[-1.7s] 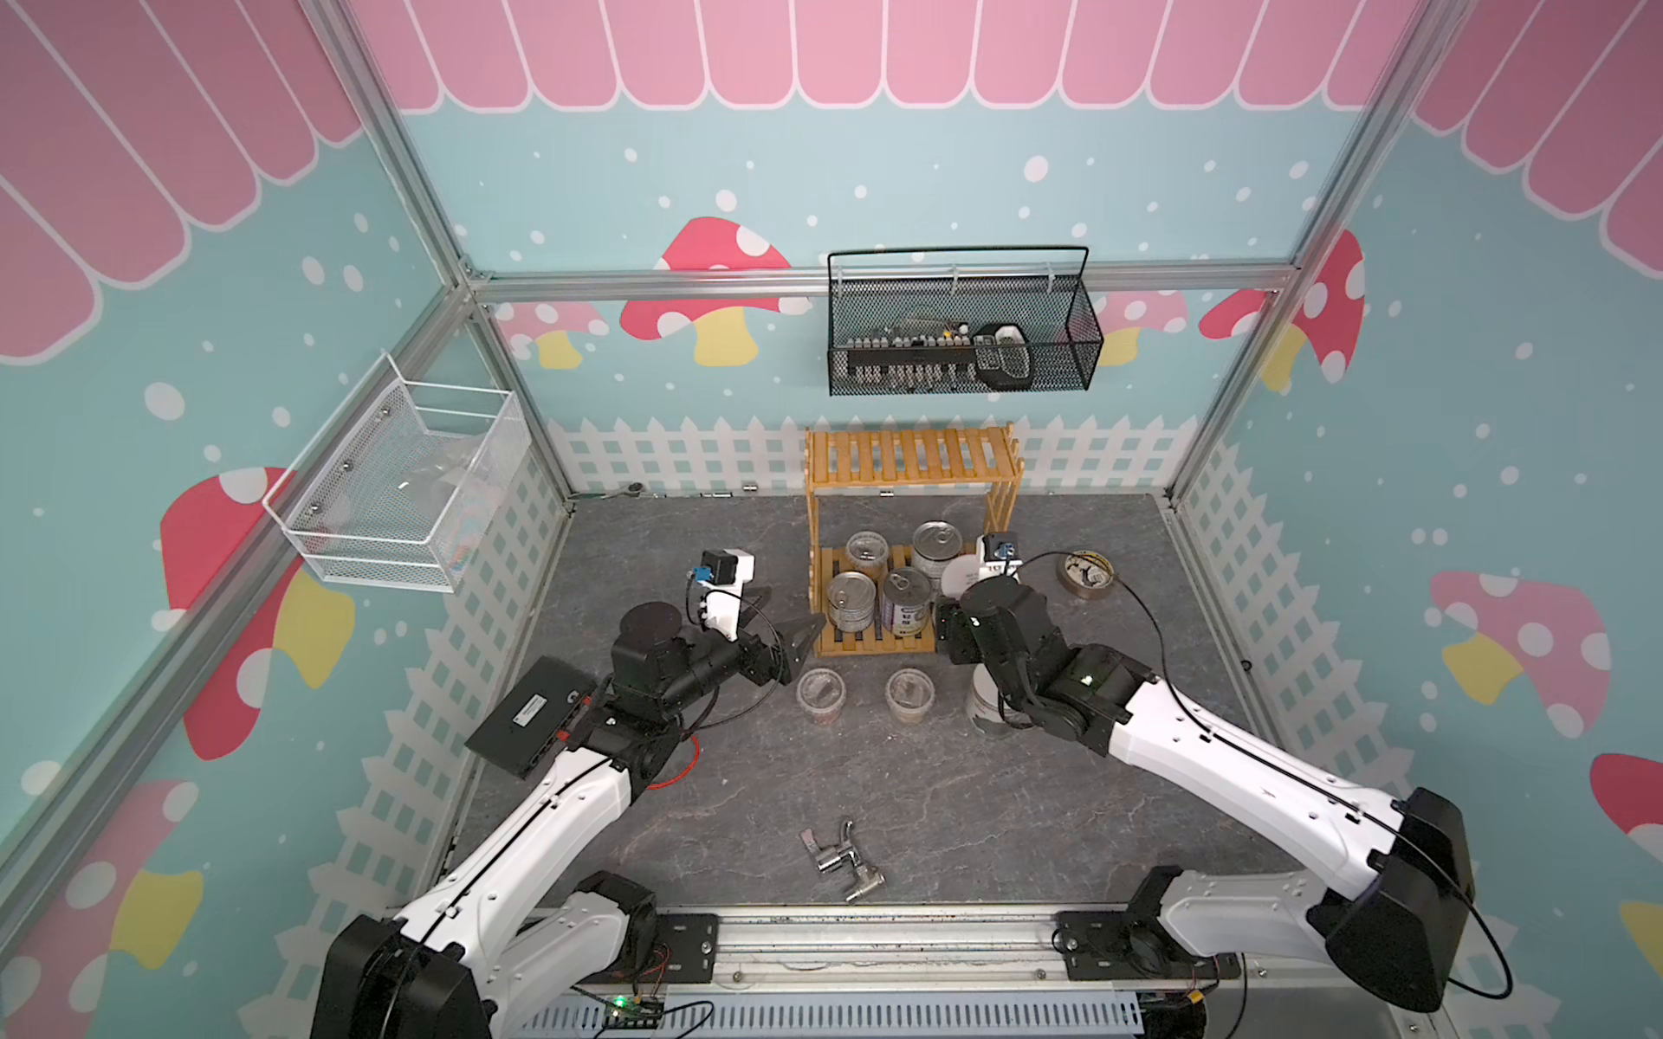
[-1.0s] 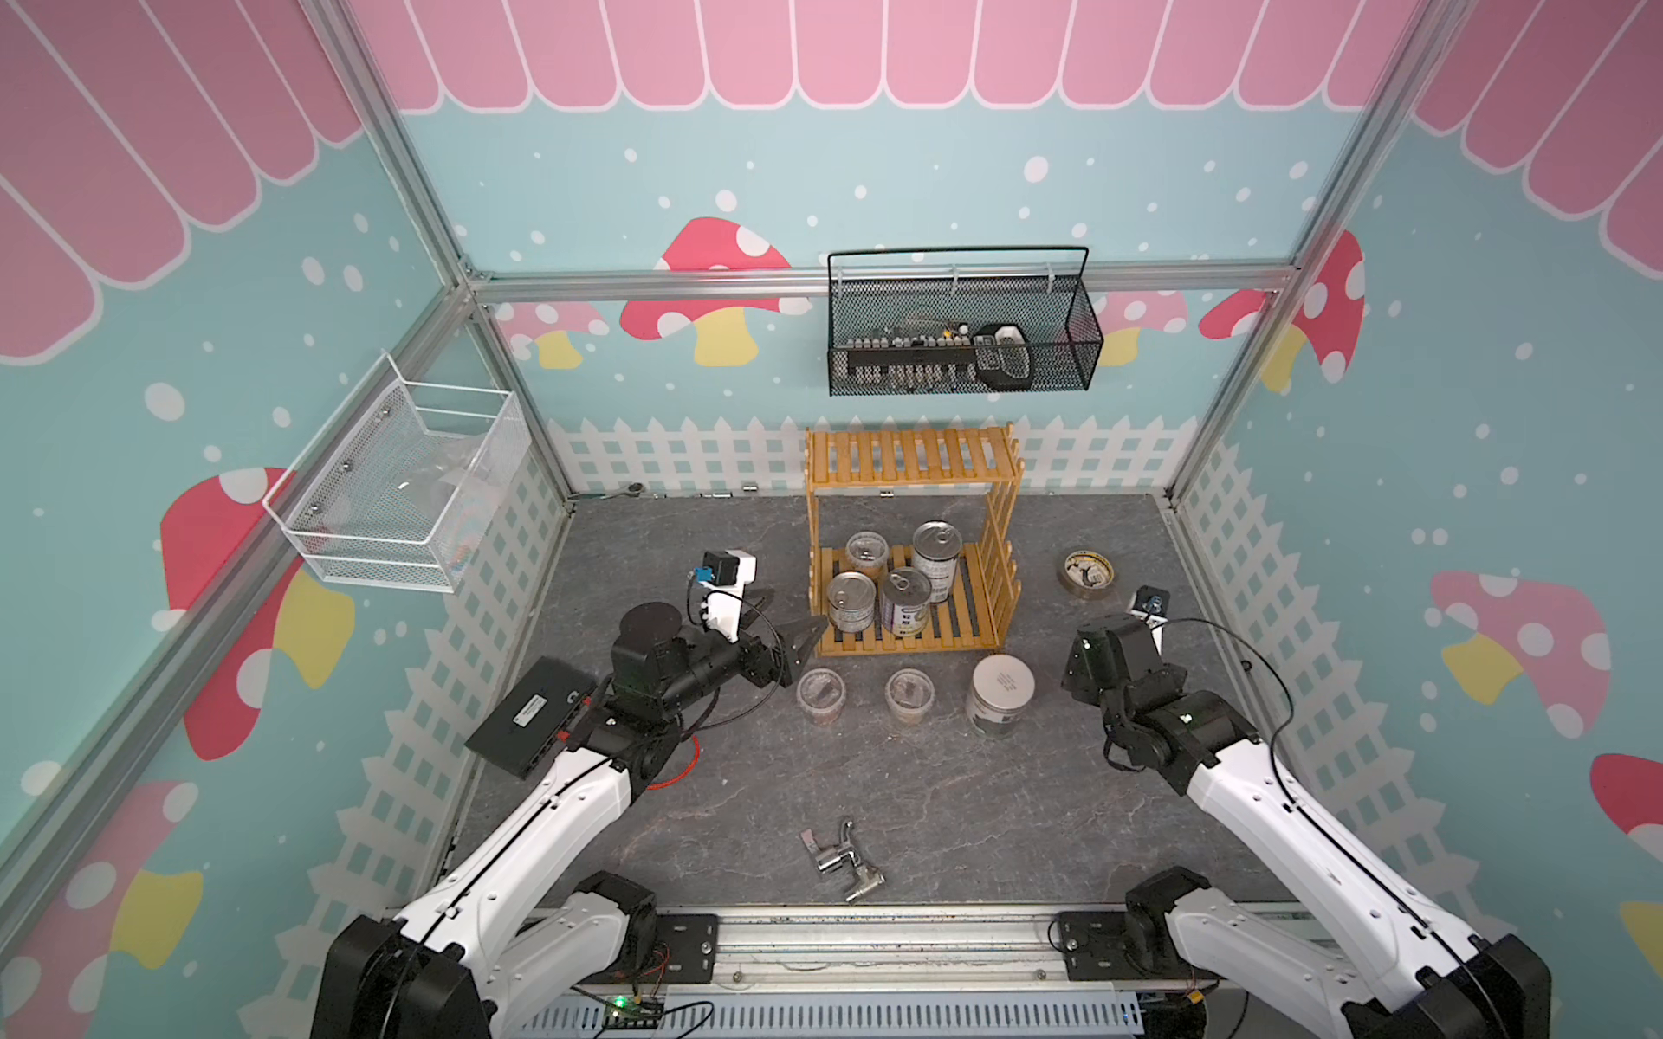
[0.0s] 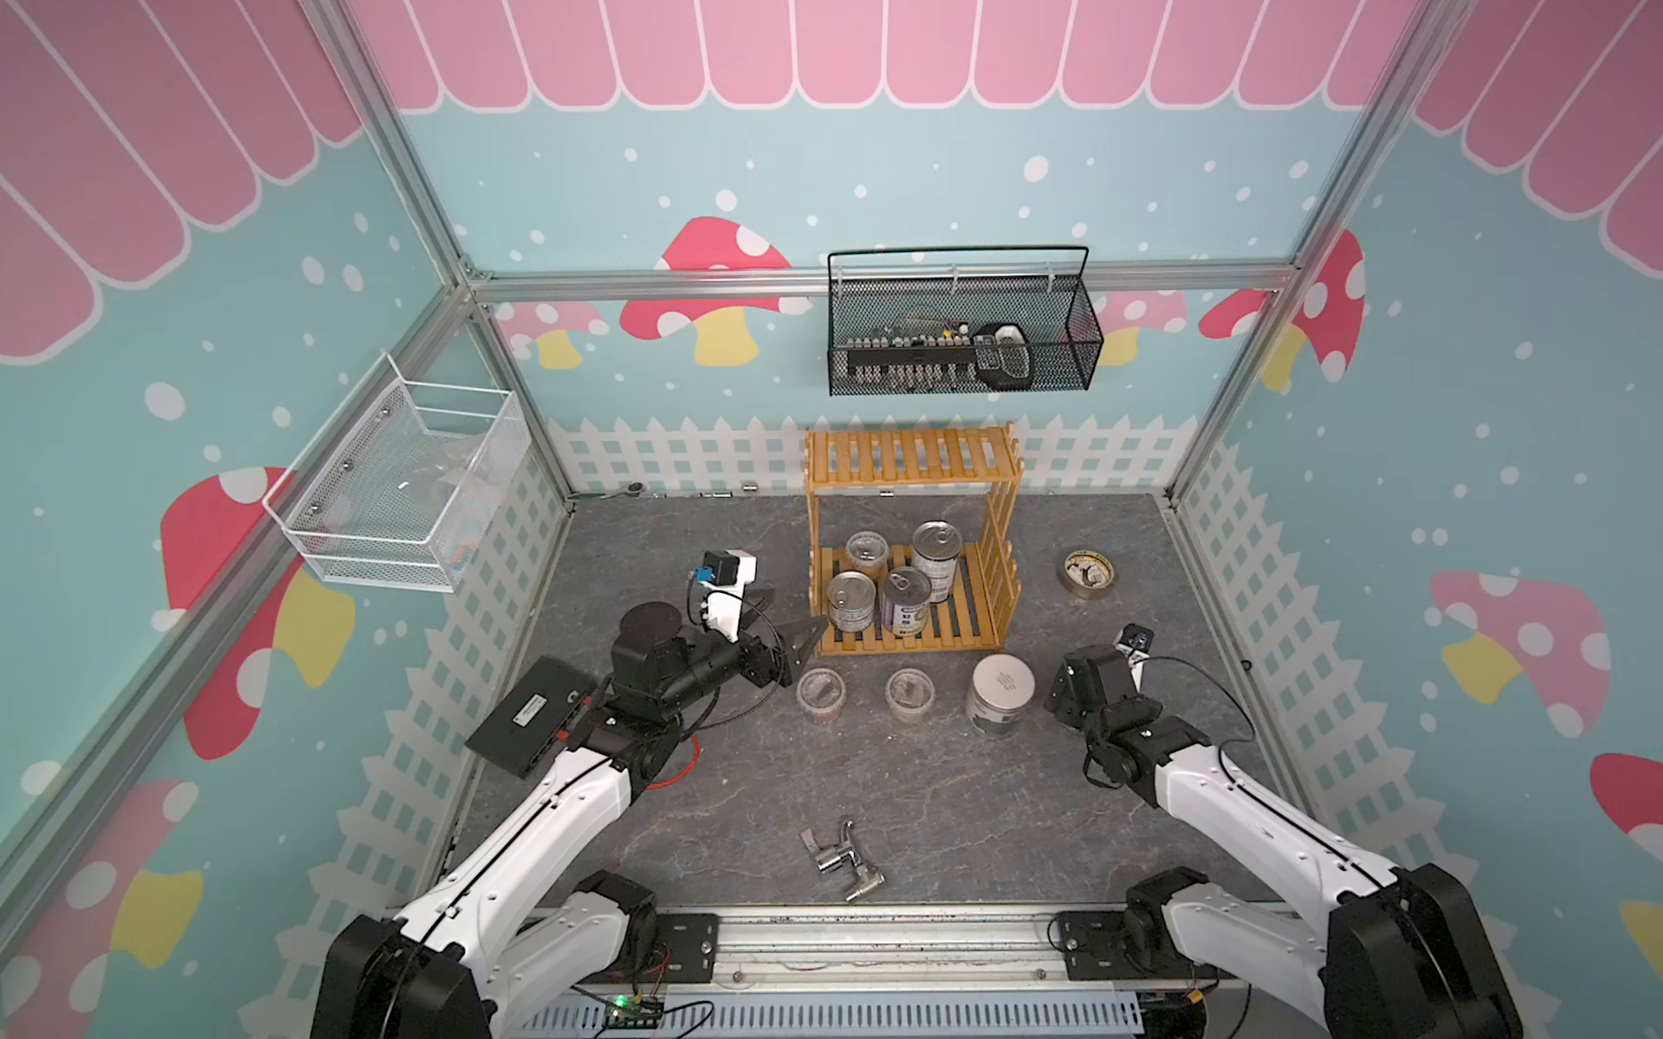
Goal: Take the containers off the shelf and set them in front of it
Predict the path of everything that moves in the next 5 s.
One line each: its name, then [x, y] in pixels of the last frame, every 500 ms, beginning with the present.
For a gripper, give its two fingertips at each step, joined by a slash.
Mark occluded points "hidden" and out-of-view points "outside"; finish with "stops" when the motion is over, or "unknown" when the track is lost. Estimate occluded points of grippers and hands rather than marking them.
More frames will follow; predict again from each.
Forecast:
robot's left gripper: [775, 594]/[825, 622] [775, 594]/[825, 622] [797, 608]/[849, 637] [859, 630]/[918, 654] [880, 596]/[944, 613] [879, 590]/[941, 606] [889, 582]/[938, 595] [892, 581]/[935, 594] [891, 573]/[933, 586] [886, 575]/[943, 594] [883, 581]/[940, 600]
robot's right gripper: [1066, 679]/[1125, 704] [1067, 671]/[1135, 698] [1039, 635]/[1111, 633] [1024, 624]/[1092, 610] [1030, 619]/[1098, 606] [1034, 617]/[1103, 605] [1034, 615]/[1102, 602] [1029, 617]/[1096, 604] stops

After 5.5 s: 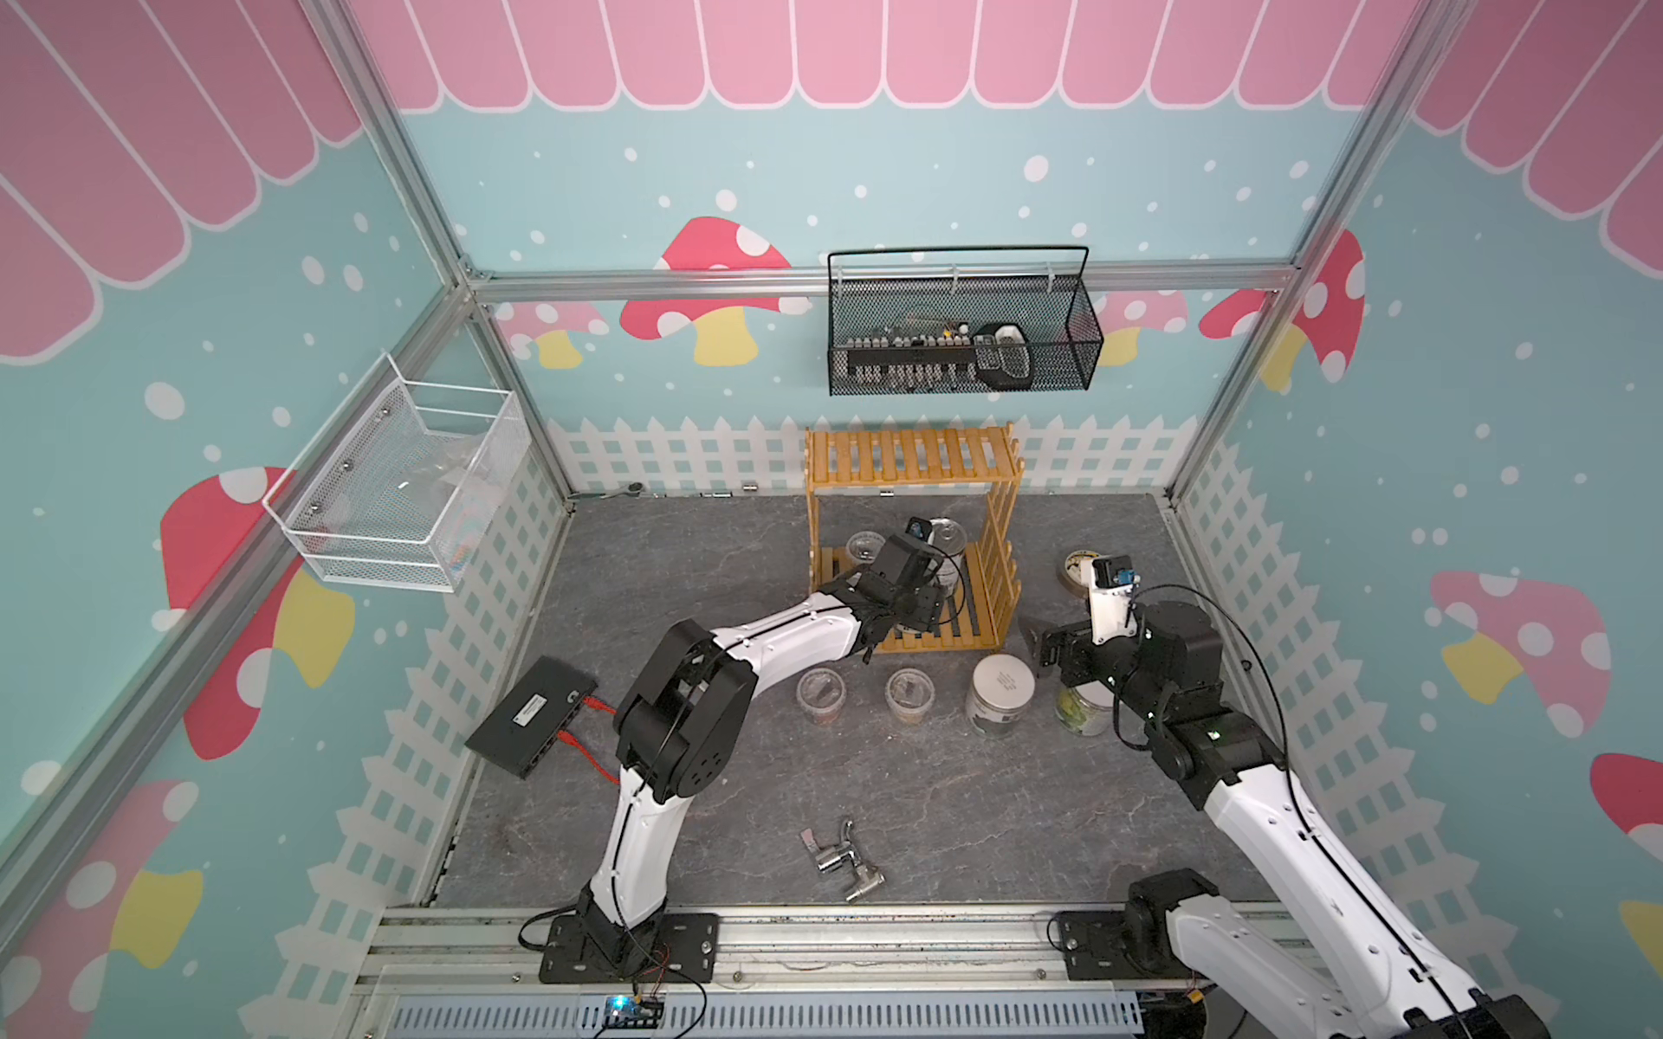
robot's left gripper: [896, 582]/[938, 597] [889, 579]/[933, 595] [870, 652]/[917, 675] [811, 731]/[861, 750] [793, 755]/[843, 771] [789, 760]/[848, 778] [796, 733]/[862, 754] [845, 644]/[911, 658] [837, 624]/[899, 624] [833, 613]/[893, 607] [832, 608]/[890, 601]
robot's right gripper: [1021, 619]/[1085, 604] [1013, 624]/[1074, 606] [1006, 628]/[1064, 607] [1001, 632]/[1056, 609] stops

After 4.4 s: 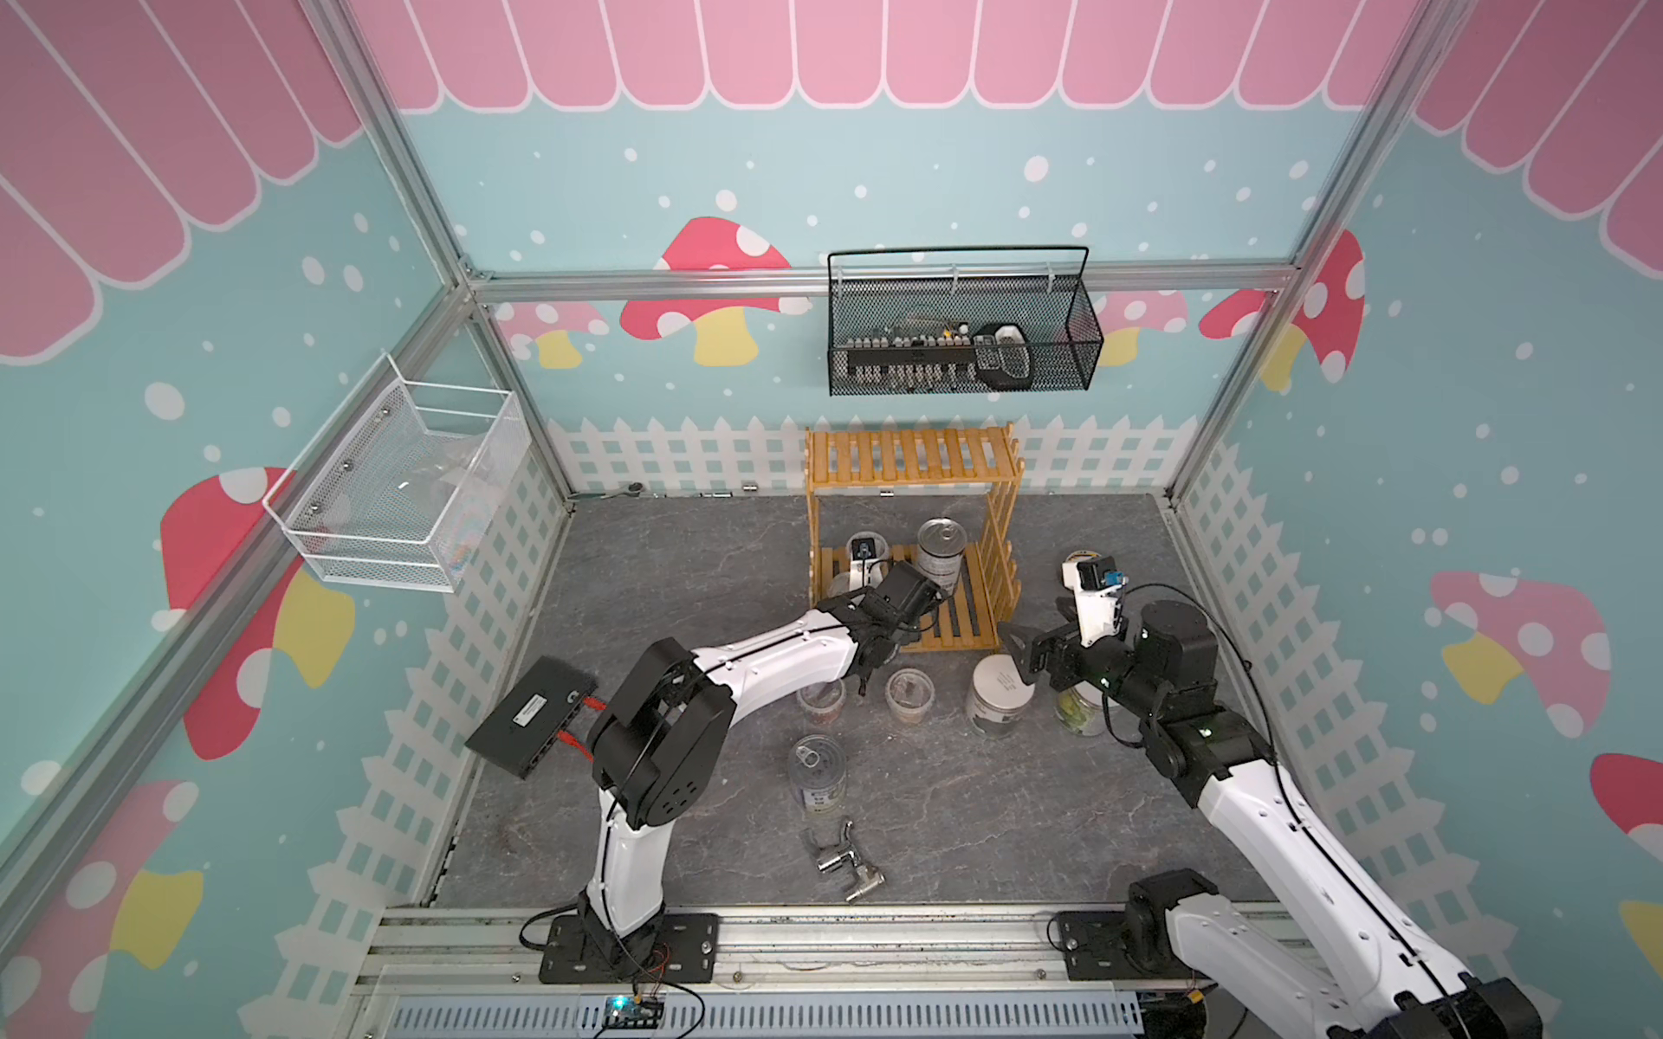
robot's left gripper: [837, 613]/[897, 607] [832, 610]/[890, 603] [836, 598]/[891, 591] [840, 594]/[882, 590] [841, 593]/[883, 591] [847, 600]/[890, 599] [853, 605]/[894, 605] [851, 608]/[900, 610] [850, 593]/[900, 594] [857, 587]/[902, 589] [866, 581]/[915, 587]

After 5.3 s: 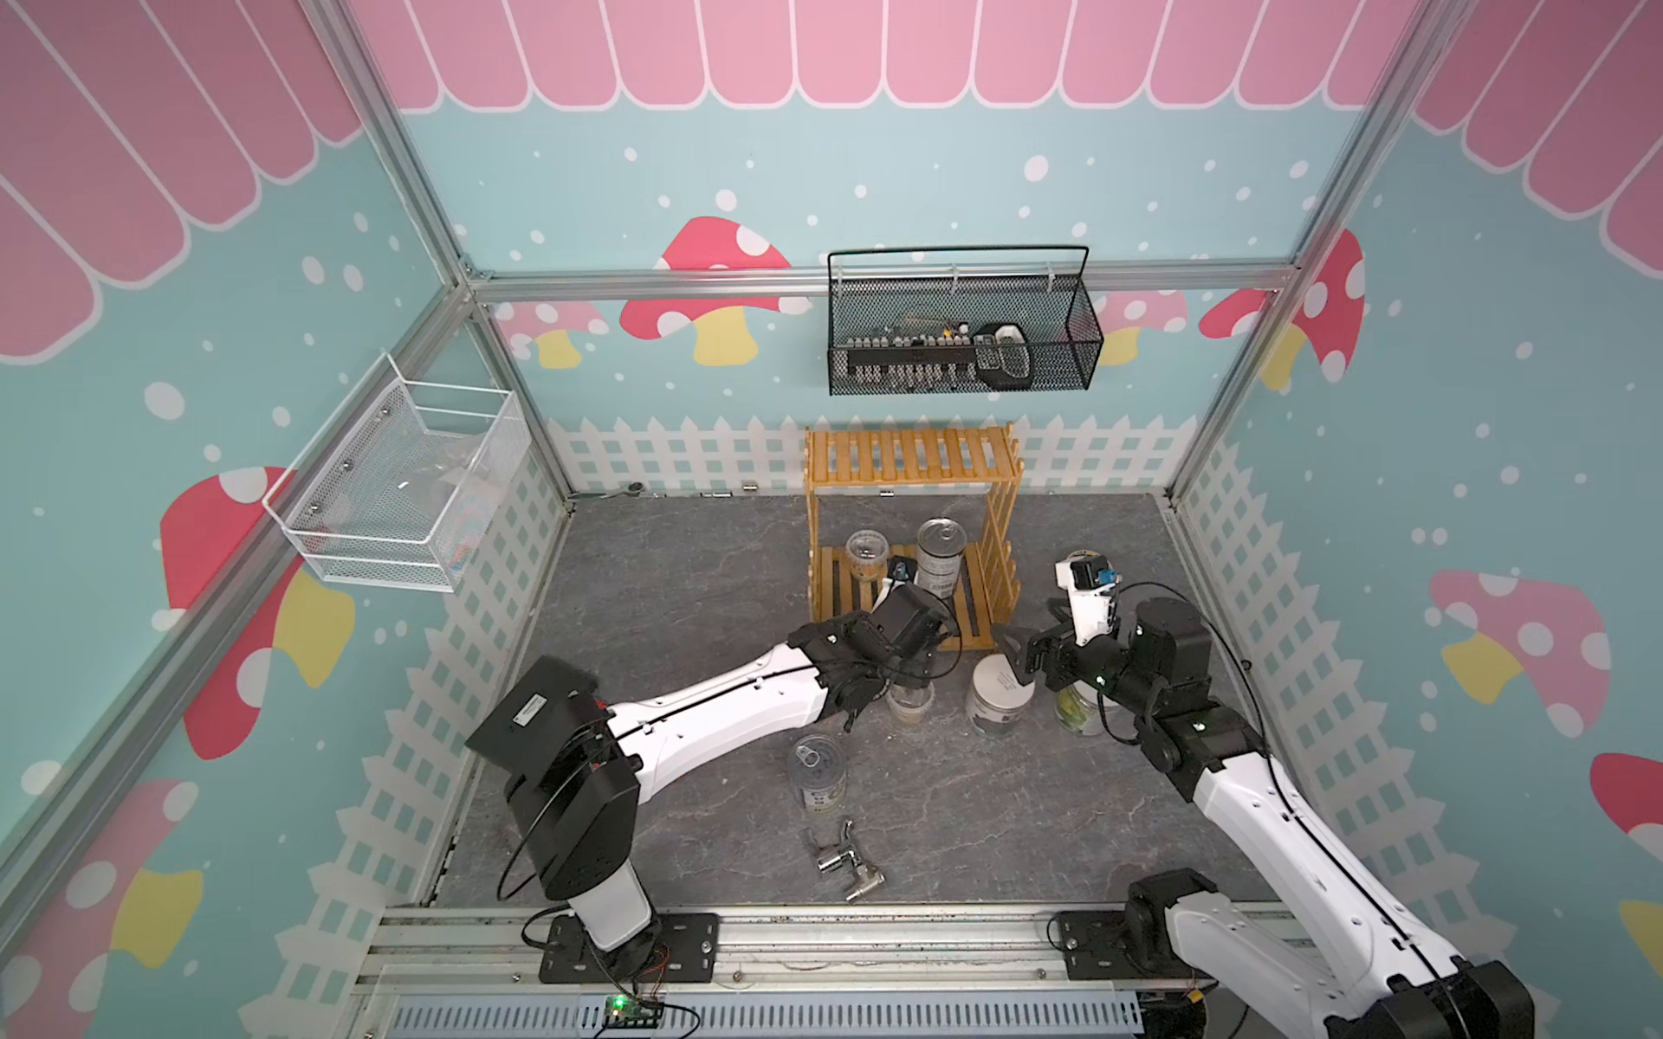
robot's left gripper: [873, 630]/[924, 644] [914, 729]/[965, 756] [902, 756]/[949, 784] [896, 755]/[945, 780] [891, 754]/[939, 779] [875, 752]/[939, 785] [858, 695]/[928, 720] [793, 639]/[861, 645] [776, 638]/[841, 640] stops
robot's right gripper: [993, 627]/[1047, 605] [1002, 622]/[1059, 602] [1003, 622]/[1061, 602] [1003, 622]/[1061, 602] [1002, 622]/[1060, 602] [993, 630]/[1045, 606] [968, 637]/[1015, 611] [920, 587]/[977, 579] [912, 561]/[971, 561] [906, 551]/[965, 552] [917, 547]/[960, 547]

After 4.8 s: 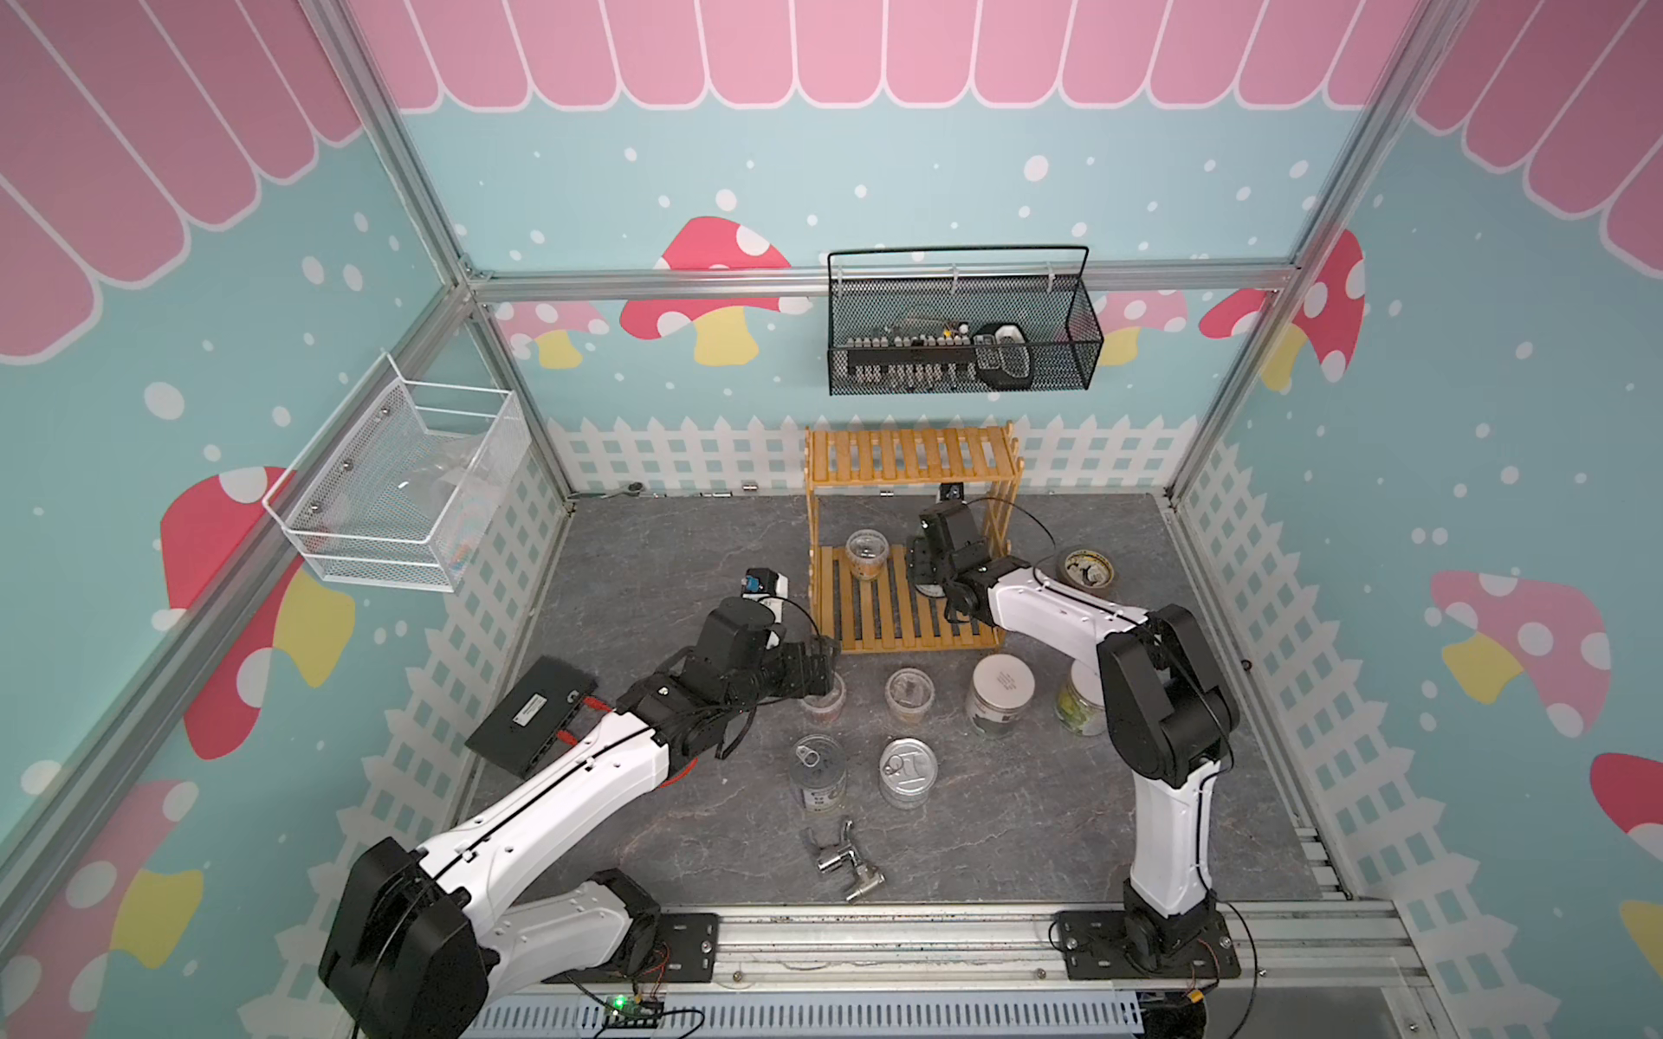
tall silver can: [938, 558] [932, 574] [922, 584] [920, 623] [980, 734] [1016, 773] stops
robot's right gripper: [916, 547]/[962, 547] [912, 557]/[955, 555] [903, 590]/[947, 580] [899, 631]/[947, 606] [949, 731]/[1000, 709] [998, 775]/[1051, 767] [990, 765]/[1046, 761] [980, 755]/[1052, 748] [955, 673]/[1028, 659] [888, 596]/[946, 575] [860, 580]/[911, 559]

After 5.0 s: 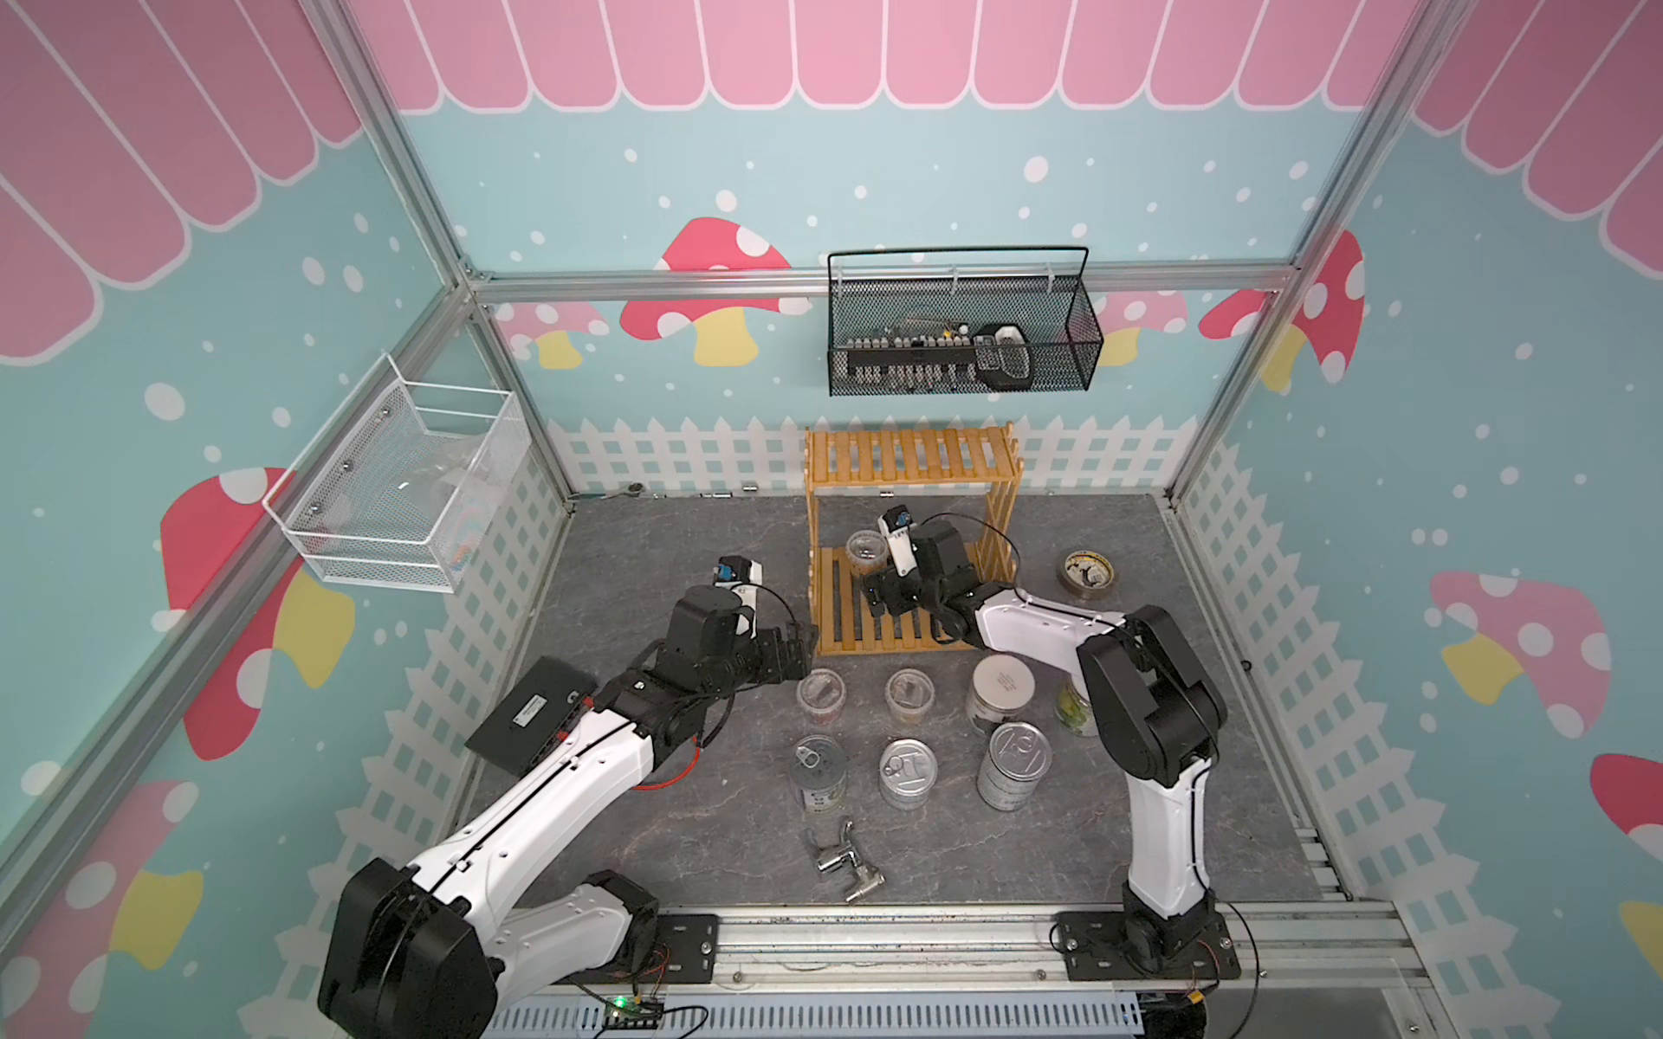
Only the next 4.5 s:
small clear plastic tub: [865, 553] [865, 553] [865, 553] [865, 555] [865, 588] [900, 627] [1019, 673] hidden hidden hidden
robot's right gripper: [860, 580]/[911, 559] [848, 565]/[897, 544] [845, 557]/[884, 540] [848, 560]/[883, 544] [850, 598]/[884, 575] [876, 644]/[915, 615] [1000, 680]/[1054, 675] [1067, 730]/[1123, 746] [1082, 762]/[1134, 789] [1086, 766]/[1135, 797]

